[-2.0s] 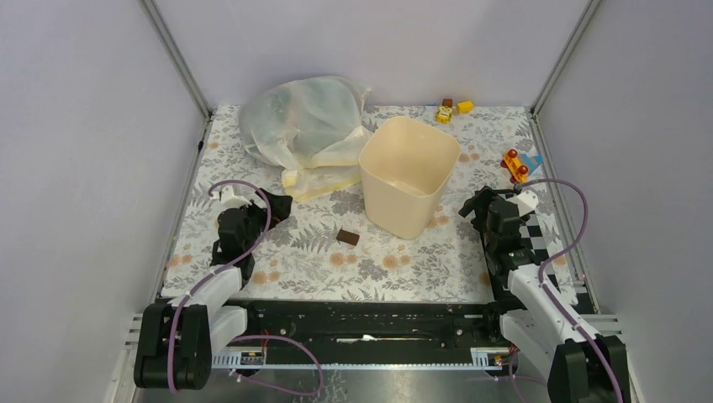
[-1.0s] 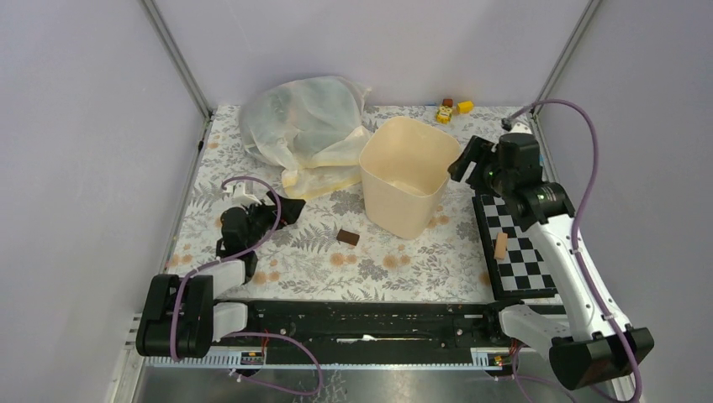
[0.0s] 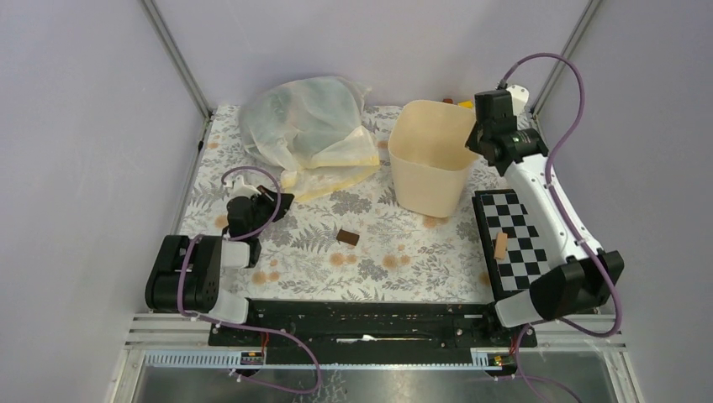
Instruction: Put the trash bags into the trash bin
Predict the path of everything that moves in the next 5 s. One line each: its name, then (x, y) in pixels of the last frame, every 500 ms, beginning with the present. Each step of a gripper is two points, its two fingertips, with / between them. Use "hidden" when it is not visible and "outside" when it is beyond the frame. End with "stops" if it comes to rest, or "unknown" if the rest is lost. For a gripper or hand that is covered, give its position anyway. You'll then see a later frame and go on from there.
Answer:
beige trash bin: (432, 157) (467, 135) (477, 129) stops
translucent plastic bag with yellow rim: (309, 136) (309, 136) (309, 136) (309, 136) (310, 139) (313, 145) (321, 155) stops
robot's left gripper: (292, 194)/(292, 194) (277, 195)/(279, 194) (279, 207)/(295, 196) (290, 194)/(290, 194) (280, 198)/(280, 198) (287, 216)/(287, 216) (289, 236)/(299, 230) (260, 202)/(284, 190) (317, 185)/(345, 191) (329, 180)/(356, 196) (322, 166)/(328, 168)
robot's right gripper: (480, 141)/(480, 141) (513, 126)/(516, 128) (495, 105)/(527, 119) (389, 163)/(413, 152) (367, 162)/(390, 153) (383, 152)/(383, 152) (404, 165)/(404, 165) (404, 168)/(404, 168) (403, 168)/(403, 168) stops

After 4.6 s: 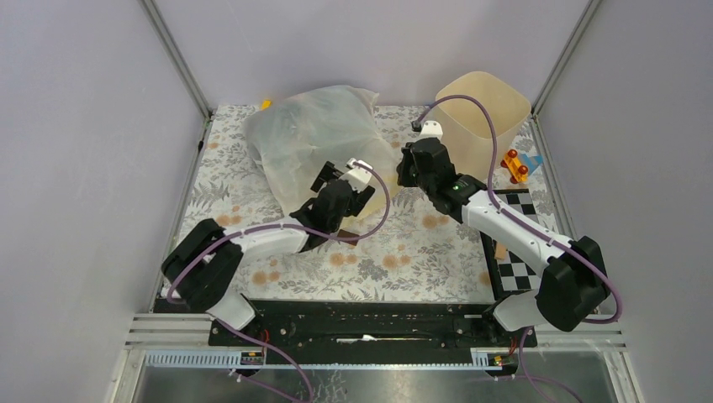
robot's left gripper: (329, 176)/(356, 192) (324, 164)/(324, 164) (329, 149)/(329, 149) (332, 174)/(332, 174) (332, 181)/(332, 181) (312, 178)/(339, 194) (304, 174)/(331, 183) (326, 160)/(326, 160) (337, 166)/(337, 166) (332, 161)/(332, 161) (327, 148)/(327, 148)
robot's right gripper: (399, 168)/(399, 168) (398, 168)/(398, 168) (383, 172)/(404, 168) (374, 192)/(396, 169) (349, 189)/(360, 174) (340, 168)/(340, 168) (337, 168)/(337, 168) (360, 158)/(369, 152) (373, 184)/(383, 175) (354, 197)/(354, 197) (345, 186)/(345, 186)

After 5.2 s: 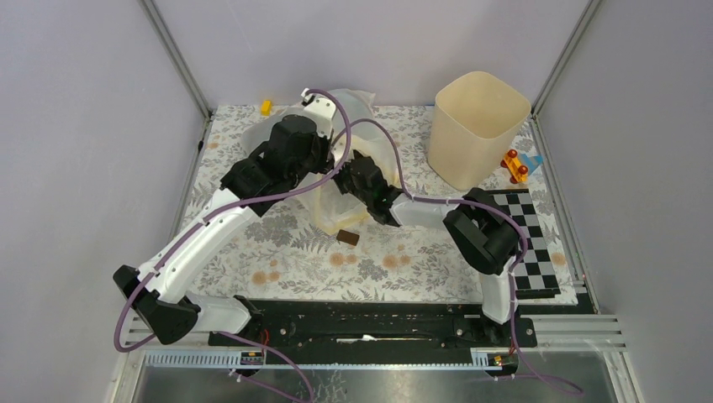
translucent plastic bag with yellow rim: (324, 158) (323, 157) (322, 158) (321, 159) (319, 161) (319, 162) (318, 162) (296, 160) (270, 156) (257, 156) (256, 157)
dark brown trash bag: (341, 156) (340, 151) (341, 152) (344, 156) (352, 162) (377, 173) (401, 184) (403, 195) (393, 207) (388, 213) (388, 213)
robot's left gripper: (324, 148)/(324, 148) (321, 143)/(321, 143) (322, 139)/(322, 139) (320, 150)/(320, 150) (321, 159)/(321, 159) (313, 161)/(313, 161) (322, 175)/(322, 175) (277, 170)/(277, 170) (278, 156)/(294, 149) (269, 169)/(300, 161) (308, 203)/(341, 204)
robot's right gripper: (334, 169)/(334, 168) (343, 161)/(358, 155) (348, 156)/(349, 155) (355, 164)/(355, 164) (343, 165)/(343, 165) (355, 159)/(355, 159) (423, 154)/(423, 154) (429, 160)/(429, 160) (400, 171)/(401, 171) (388, 168)/(420, 169) (424, 191)/(449, 201)

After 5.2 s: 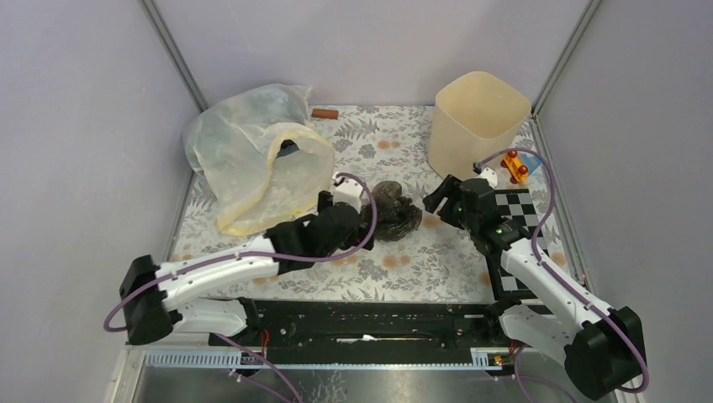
dark brown trash bag: (388, 213) (388, 213) (383, 209) (382, 201) (385, 201) (386, 200) (388, 194) (388, 209) (385, 234) (382, 236) (393, 227)
robot's left gripper: (341, 216)/(373, 226) (370, 204)/(402, 215) (371, 194)/(372, 194) (347, 201)/(347, 201) (346, 200)/(346, 200) (357, 186)/(357, 186) (364, 152)/(364, 152) (367, 186)/(367, 186) (366, 200)/(366, 200) (366, 198)/(366, 198) (359, 191)/(359, 191)
robot's right gripper: (425, 199)/(444, 209) (412, 211)/(428, 221) (412, 214)/(412, 214) (415, 191)/(415, 191) (436, 184)/(436, 184) (407, 206)/(407, 206) (404, 227)/(410, 217) (419, 209)/(444, 211) (424, 208)/(447, 216) (407, 220)/(426, 223) (419, 218)/(419, 218)

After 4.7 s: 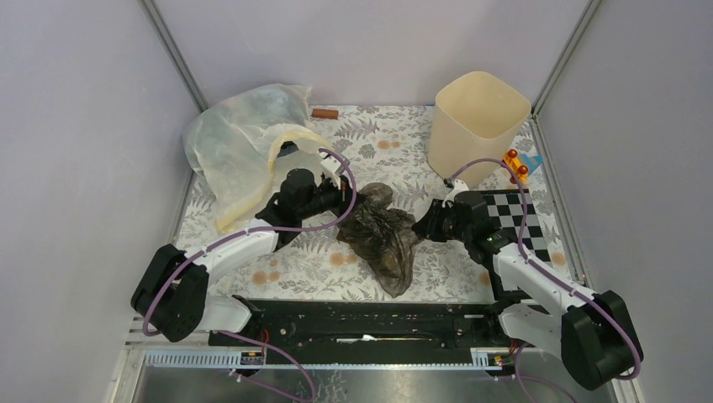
dark brown trash bag: (381, 236) (401, 221) (417, 216) (408, 222) (400, 221) (391, 218) (380, 219) (370, 219) (360, 219) (365, 220) (366, 220)
robot's left gripper: (365, 198)/(365, 198) (364, 179)/(364, 179) (363, 151)/(388, 163) (377, 211)/(399, 235) (376, 211)/(379, 212) (363, 207)/(363, 207) (356, 205)/(356, 205) (322, 203)/(322, 203) (313, 208)/(313, 208) (321, 211)/(321, 211) (320, 211)/(320, 211)
robot's right gripper: (413, 227)/(416, 227) (426, 196)/(426, 196) (414, 192)/(414, 192) (391, 194)/(391, 194) (384, 197)/(386, 197) (407, 205)/(434, 201) (416, 226)/(427, 224) (437, 218)/(442, 218) (431, 216)/(453, 214) (393, 247)/(416, 234) (399, 243)/(414, 235)

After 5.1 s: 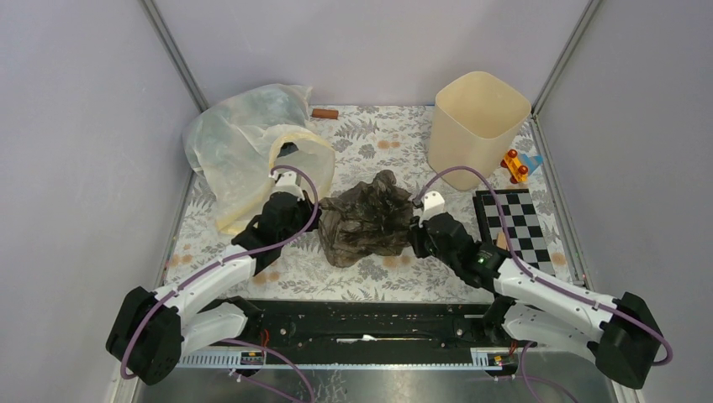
dark brown trash bag: (367, 219) (367, 223) (367, 228) (370, 237) (372, 238) (374, 238) (376, 209) (374, 183) (376, 183) (372, 194) (368, 205)
robot's left gripper: (320, 210)/(320, 210) (314, 190)/(314, 190) (250, 118)/(250, 118) (328, 230)/(328, 230) (317, 181)/(317, 181) (334, 221)/(334, 221) (333, 211)/(333, 211) (319, 186)/(319, 186) (299, 168)/(299, 168) (319, 182)/(319, 182) (324, 188)/(324, 188)
robot's right gripper: (408, 235)/(411, 234) (411, 207)/(411, 207) (463, 136)/(463, 136) (417, 234)/(417, 234) (428, 205)/(428, 205) (385, 247)/(385, 247) (404, 164)/(404, 164) (431, 180)/(431, 180) (462, 177)/(462, 177) (437, 183)/(456, 181) (435, 161)/(473, 158)

